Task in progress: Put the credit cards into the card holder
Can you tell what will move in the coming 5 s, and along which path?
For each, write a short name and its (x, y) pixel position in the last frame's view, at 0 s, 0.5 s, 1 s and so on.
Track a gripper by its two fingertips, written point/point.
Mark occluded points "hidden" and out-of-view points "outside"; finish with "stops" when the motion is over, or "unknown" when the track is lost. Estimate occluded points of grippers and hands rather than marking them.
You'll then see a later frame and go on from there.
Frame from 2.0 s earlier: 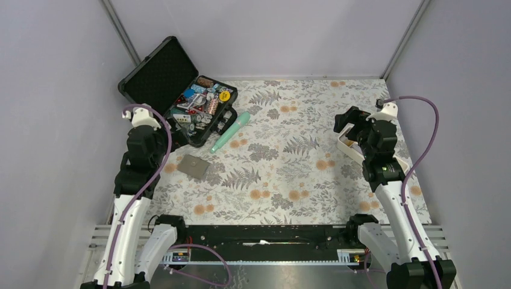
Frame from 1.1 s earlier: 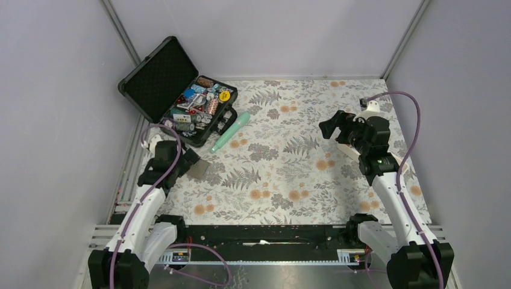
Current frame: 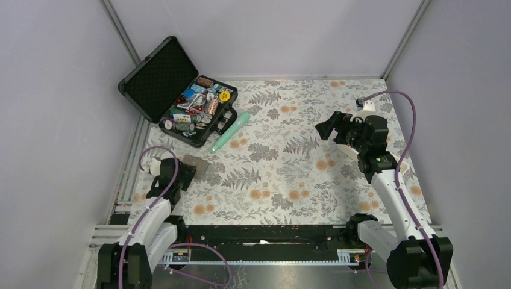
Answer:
grey card holder: (193, 166) (199, 165) (208, 165) (232, 169) (247, 164) (256, 162) stops
robot's left gripper: (189, 177)/(194, 168) (192, 174)/(192, 172) (201, 172)/(201, 171) (224, 172)/(225, 171) (243, 169)/(243, 169) (245, 164)/(246, 165) (243, 165)/(252, 168) (247, 164)/(253, 167) (251, 168)/(252, 169) stops
robot's right gripper: (317, 125)/(335, 127) (316, 126)/(334, 127) (309, 130)/(325, 130) (275, 153)/(284, 147) (264, 163)/(274, 157) (260, 163)/(267, 158) (262, 158)/(262, 158) (264, 153)/(264, 153) (266, 156)/(270, 149) (269, 159)/(271, 153) (267, 165)/(269, 157)

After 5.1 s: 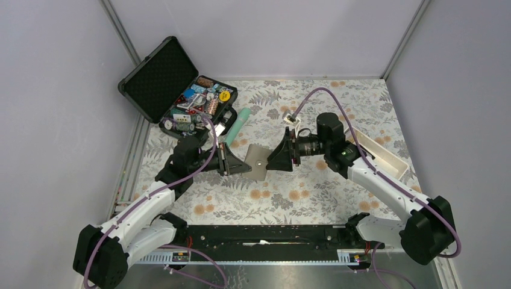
grey card holder: (257, 163) (256, 165) (256, 165) (256, 165) (256, 164) (255, 164) (254, 164) (253, 164) (251, 162) (249, 158) (248, 158)
robot's right gripper: (266, 167)/(267, 159) (265, 170)/(265, 162) (265, 170)/(264, 164) (266, 171)/(266, 168) (266, 171)/(266, 166) (264, 173)/(264, 168) (262, 173)/(262, 168) (257, 172)/(258, 169) (254, 167)/(254, 167) (253, 163)/(253, 163) (251, 164)/(251, 164)

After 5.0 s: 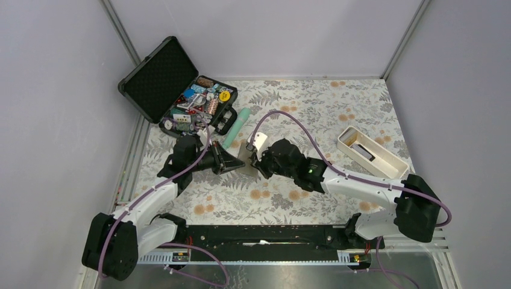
grey card holder: (248, 158) (237, 154) (230, 156) (229, 156) (232, 153) (236, 151) (238, 152) (239, 152) (240, 152) (245, 152) (251, 151)
robot's left gripper: (244, 164)/(244, 163) (233, 160)/(234, 159) (225, 162)/(226, 162) (225, 162)/(226, 162) (228, 158)/(229, 158) (233, 158)/(234, 158) (234, 159)/(234, 159) (235, 159)/(235, 159) (236, 159)/(236, 159) (238, 160)/(238, 160) (230, 159)/(239, 161)
robot's right gripper: (251, 163)/(251, 163) (259, 147)/(272, 138) (228, 161)/(236, 157) (227, 160)/(235, 158) (244, 159)/(251, 157) (246, 157)/(252, 154) (251, 155)/(256, 152) (250, 157)/(254, 154) (249, 158)/(251, 154) (247, 155)/(248, 154) (250, 152)/(250, 152)

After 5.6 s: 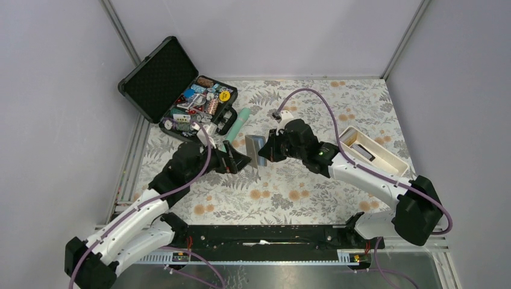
robot's left gripper: (234, 156)/(251, 158) (243, 157)/(262, 157) (248, 156)/(249, 156) (248, 156)/(249, 156) (246, 157)/(247, 157) (238, 155)/(252, 155) (240, 158)/(260, 161) (236, 157)/(258, 159) (231, 157)/(251, 155) (235, 157)/(255, 152) (240, 157)/(253, 155)

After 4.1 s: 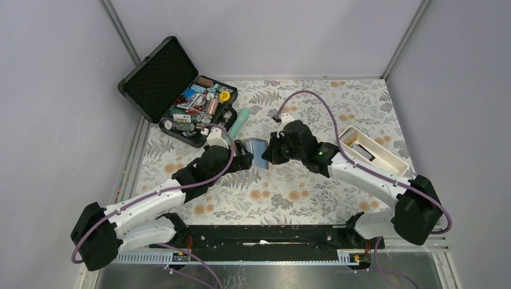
grey card holder: (255, 153) (256, 153) (256, 153) (255, 153) (255, 154) (254, 156) (253, 158) (253, 161) (253, 163) stops
robot's left gripper: (231, 158)/(252, 155) (237, 158)/(256, 154) (240, 157)/(253, 155) (239, 158)/(247, 156) (239, 160)/(243, 159) (243, 162)/(243, 162) (240, 166)/(241, 166) (239, 169)/(240, 169) (239, 170)/(240, 170) stops
robot's right gripper: (264, 155)/(264, 155) (265, 156)/(265, 156) (265, 156)/(265, 156) (266, 156)/(266, 156) (265, 156)/(265, 156) (265, 157)/(265, 157) (263, 162)/(278, 158) (277, 153)/(296, 150) (324, 129)/(344, 135) (342, 127)/(359, 138) (338, 131)/(351, 141)

